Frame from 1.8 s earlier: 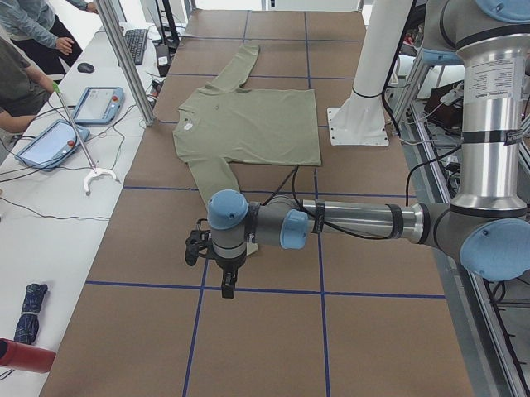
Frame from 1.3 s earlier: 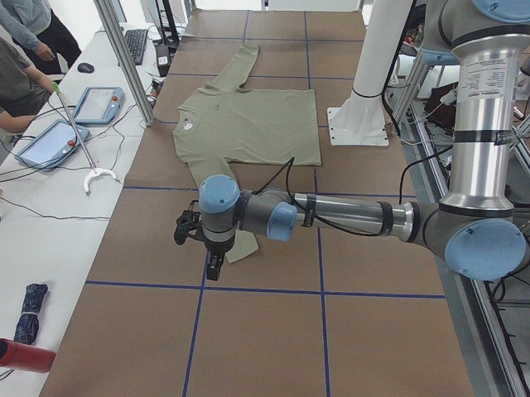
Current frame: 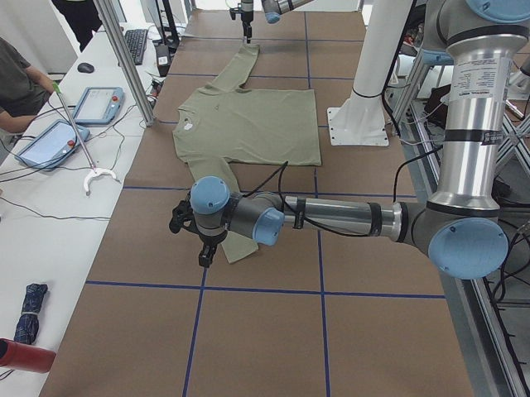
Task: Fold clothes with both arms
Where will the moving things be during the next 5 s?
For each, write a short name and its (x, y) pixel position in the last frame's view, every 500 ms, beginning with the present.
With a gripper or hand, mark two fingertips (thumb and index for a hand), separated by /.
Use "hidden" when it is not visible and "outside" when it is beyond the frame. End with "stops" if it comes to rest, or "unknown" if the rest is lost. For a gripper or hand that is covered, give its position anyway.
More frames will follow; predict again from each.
human hand on the left: (31, 118)/(36, 117) (39, 104)/(45, 102) (48, 91)/(55, 88) (68, 81)/(75, 77) (86, 71)/(94, 67) stops
robot's right gripper: (249, 44)/(247, 37) (252, 48)/(249, 42) (252, 50)/(250, 44) (252, 49)/(251, 47) (249, 47)/(249, 47) (235, 49)/(235, 49) (218, 72)/(218, 72) (218, 103)/(218, 103) (225, 125)/(225, 124) (226, 131)/(226, 130) (227, 135)/(225, 127)

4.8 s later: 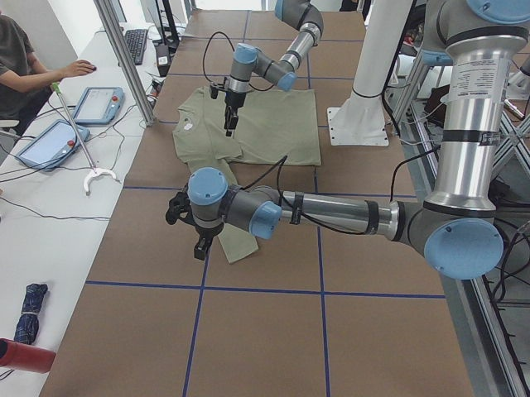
human hand on the left: (87, 70)/(96, 67) (87, 70)/(96, 67) (87, 70)/(96, 67) (78, 77)/(87, 73) (60, 91)/(67, 87) (42, 104)/(48, 101) (39, 108)/(44, 105) (37, 111)/(42, 108) stops
robot's left gripper: (204, 253)/(216, 227) (203, 254)/(213, 228) (217, 240)/(218, 216) (232, 245)/(229, 222) (237, 260)/(233, 238) (241, 262)/(238, 240) (242, 262)/(239, 244) (244, 264)/(241, 244) (245, 265)/(242, 243) (245, 262)/(242, 244) (243, 254)/(243, 251)
robot's right gripper: (228, 136)/(226, 130) (223, 128)/(223, 118) (222, 90)/(225, 82) (227, 55)/(227, 46) (234, 41)/(233, 31) stops

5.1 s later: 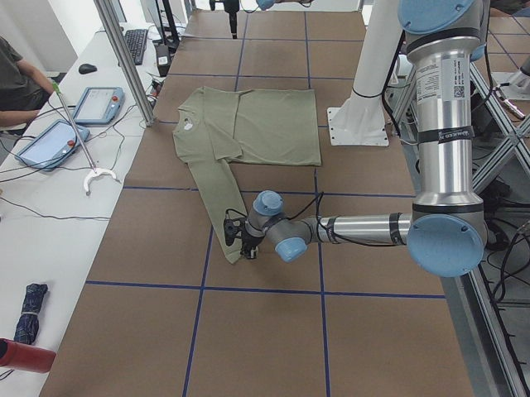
olive green long-sleeved shirt: (243, 141) (243, 138) (243, 136) (243, 132) (245, 128) stops
human hand on the left: (36, 112)/(41, 110) (36, 112)/(41, 110) (36, 112)/(41, 110) (34, 108)/(39, 106) (27, 83)/(28, 83) (20, 58)/(17, 61) outside outside outside outside outside
robot's left gripper: (243, 253)/(243, 251) (243, 234)/(243, 233) (226, 189)/(225, 188) (208, 131)/(208, 131) (214, 79)/(213, 78) (236, 68)/(236, 68) (242, 75)/(241, 74) (255, 72)/(251, 60) (252, 84)/(249, 68) (252, 107)/(251, 91) (257, 140)/(260, 124)
robot's right gripper: (236, 39)/(236, 30) (240, 39)/(239, 29) (254, 34)/(254, 25) (264, 32)/(263, 23) (266, 32)/(266, 24) (266, 32)/(265, 23) (265, 32)/(265, 24) (264, 33)/(264, 24) (261, 34)/(261, 26) (265, 55)/(266, 48) (281, 75)/(283, 67)

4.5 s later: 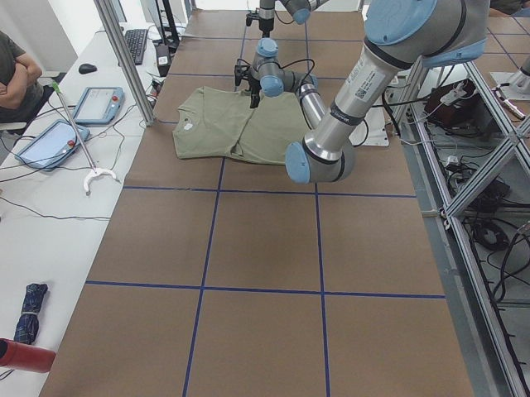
robot's left gripper: (252, 107)/(251, 91) (257, 140)/(260, 124) (264, 152)/(269, 135) (264, 150)/(269, 134) (265, 150)/(269, 134) (265, 150)/(269, 133) (265, 150)/(270, 134) (265, 150)/(269, 134) (265, 150)/(269, 134) (274, 157)/(275, 140) (299, 161)/(297, 145)
robot's right gripper: (265, 55)/(266, 48) (281, 75)/(283, 67) (299, 88)/(300, 79) (309, 99)/(308, 90) (309, 100)/(309, 91) (309, 96)/(309, 86) (310, 96)/(309, 87) (310, 95)/(310, 92) (310, 93)/(310, 93) (309, 89)/(309, 89) (305, 85)/(305, 85)

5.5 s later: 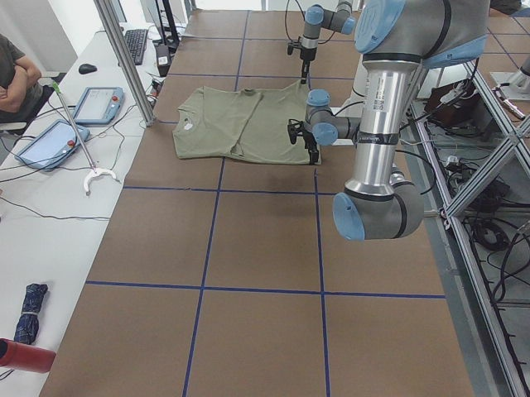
olive green long-sleeved shirt: (248, 125) (248, 125) (248, 125) (247, 124) (247, 123) (249, 122) (256, 120) (264, 117) (262, 118) (255, 119) (249, 120)
robot's left gripper: (311, 165)/(307, 150) (316, 169)/(312, 154) (318, 167)/(314, 154) (318, 165)/(315, 157) (317, 159)/(316, 157) (317, 145)/(317, 144) (324, 133)/(324, 132) (338, 125)/(338, 124) (336, 122)/(336, 121) (289, 119)/(289, 118) (258, 122)/(258, 121)
robot's right gripper: (303, 84)/(303, 84) (302, 84)/(302, 84) (301, 83)/(301, 83) (300, 82)/(300, 82) (299, 81)/(299, 81) (298, 78)/(299, 78) (310, 71)/(310, 71) (329, 63)/(329, 63) (317, 61)/(317, 61) (287, 60)/(287, 60) (258, 62)/(258, 61)

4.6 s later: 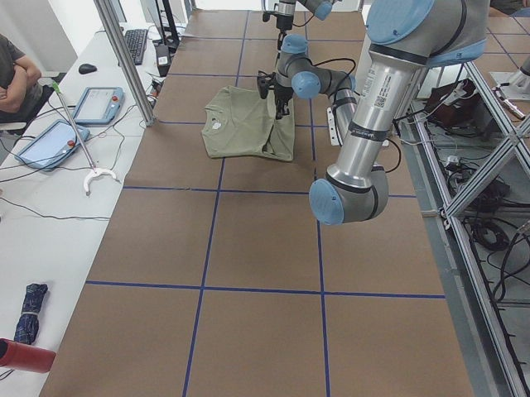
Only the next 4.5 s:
olive green long-sleeved shirt: (253, 120) (247, 121) (245, 121) (243, 122) stops
robot's left gripper: (278, 119)/(278, 118) (253, 123)/(252, 122) (235, 132)/(235, 131) (223, 144)/(223, 143) (214, 147)/(214, 146) (212, 147)/(212, 146) (212, 146)/(211, 144) (213, 149)/(210, 134) stops
robot's right gripper: (280, 59)/(280, 59) (251, 63)/(251, 63) (231, 68)/(231, 67) (221, 77)/(221, 77) (220, 80)/(220, 80) (220, 80)/(220, 80) (220, 80)/(220, 80) (218, 81)/(224, 75) (233, 78)/(238, 73) (257, 84)/(261, 78)

